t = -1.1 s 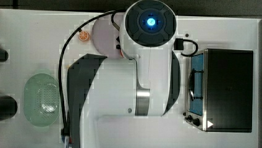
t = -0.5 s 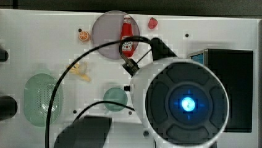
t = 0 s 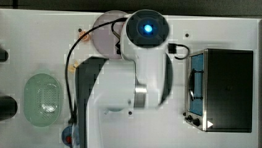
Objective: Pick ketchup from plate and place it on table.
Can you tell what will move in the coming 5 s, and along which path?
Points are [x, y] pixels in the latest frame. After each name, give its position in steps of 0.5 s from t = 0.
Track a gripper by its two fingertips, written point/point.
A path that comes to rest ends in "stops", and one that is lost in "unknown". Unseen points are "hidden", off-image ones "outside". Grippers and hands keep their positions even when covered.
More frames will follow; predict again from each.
red ketchup bottle: hidden [127, 37] hidden hidden hidden [124, 35] [124, 34] hidden hidden [138, 46] [142, 71]
gripper: [143, 70]/[125, 54] [136, 67]/[118, 60] [135, 53]/[118, 49] [137, 43]/[119, 41] [136, 46]/[120, 45] [134, 41]/[121, 41] [134, 40]/[123, 39] [131, 42]/[118, 40] [140, 37]/[124, 34] [156, 63]/[140, 58] [154, 86]/[141, 82]

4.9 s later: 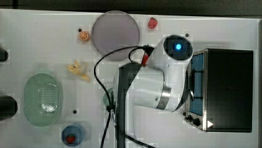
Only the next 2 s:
red ketchup bottle: [142, 70] [140, 75] [138, 80] [138, 81] hidden
gripper: [155, 83]/[141, 79] [152, 85]/[140, 81] [150, 89]/[138, 85] [152, 86]/[135, 81] [156, 67]/[135, 56]

